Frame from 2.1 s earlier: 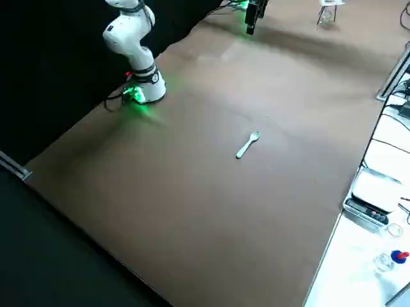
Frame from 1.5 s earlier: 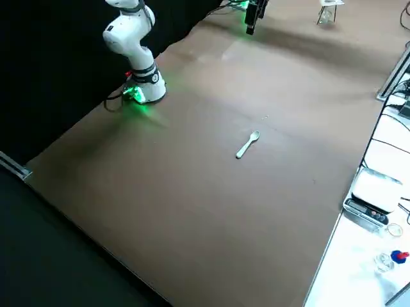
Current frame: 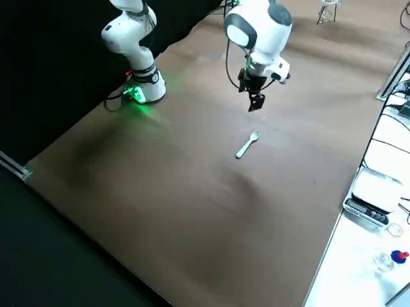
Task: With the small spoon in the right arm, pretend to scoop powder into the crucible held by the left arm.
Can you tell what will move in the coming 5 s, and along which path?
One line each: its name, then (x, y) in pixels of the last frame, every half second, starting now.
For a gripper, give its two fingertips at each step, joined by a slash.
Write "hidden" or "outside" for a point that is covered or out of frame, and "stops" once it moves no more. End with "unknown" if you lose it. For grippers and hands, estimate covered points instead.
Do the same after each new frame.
small white spoon: (248, 145) (248, 145) (248, 145) (248, 145) (248, 145) (248, 145) (248, 145) (247, 145) (247, 143) (246, 135) (247, 122)
left gripper: (250, 111)/(242, 92) (252, 130)/(240, 114) (253, 148)/(239, 135) (253, 151)/(239, 139) (253, 154)/(240, 143) (253, 156)/(240, 147) (250, 155)/(241, 148) (248, 154)/(242, 149) (246, 151)/(242, 148) (244, 144)/(240, 140) (244, 129)/(242, 126)

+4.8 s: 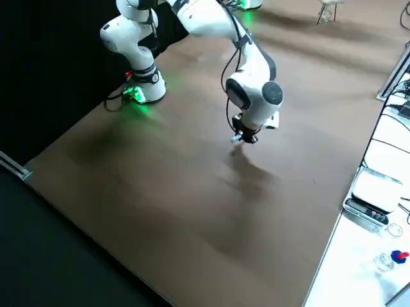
small white spoon: (245, 131) (251, 109) (257, 86) (264, 69) (271, 63) (281, 60) (293, 59) (292, 46) (290, 32) (288, 20) (286, 19)
small white crucible: (330, 1) (324, 4) (319, 7) (316, 11) (319, 17) hidden hidden hidden hidden (297, 31) (297, 31)
left gripper: (242, 139)/(239, 135) (248, 116)/(245, 111) (254, 92)/(252, 88) (260, 74)/(259, 70) (266, 67)/(265, 63) (275, 64)/(275, 59) (286, 62)/(287, 57) (286, 48)/(287, 44) (284, 33)/(285, 29) (282, 21)/(283, 16) (280, 20)/(281, 16)
right gripper: outside outside outside (313, 10)/(316, 12) (315, 17)/(318, 19) (314, 22)/(316, 24) (310, 26)/(313, 28) (305, 28)/(308, 30) (299, 29)/(302, 31) (294, 30)/(297, 32) (294, 30)/(298, 32)

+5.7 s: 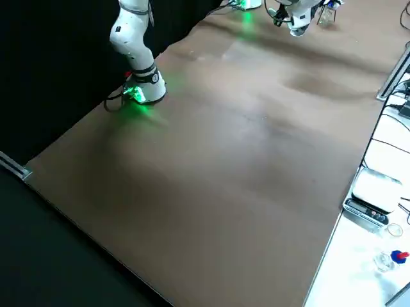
small white spoon: (284, 18) (273, 49) (262, 81) (253, 114) (247, 137) (245, 144) stops
small white crucible: (297, 31) (313, 18) (329, 5) (330, 2) stops
left gripper: (277, 19)/(279, 15) (267, 51)/(268, 47) (258, 84)/(257, 79) (249, 119)/(247, 115) (244, 145)/(240, 140) (245, 152)/(238, 146) (250, 153)/(236, 138) (255, 130)/(247, 112) (260, 106)/(259, 87) (264, 80)/(267, 60) (264, 50)/(273, 33)
right gripper: (295, 30)/(298, 32) (311, 17)/(314, 19) (327, 4)/(330, 6) outside outside outside outside outside outside outside outside

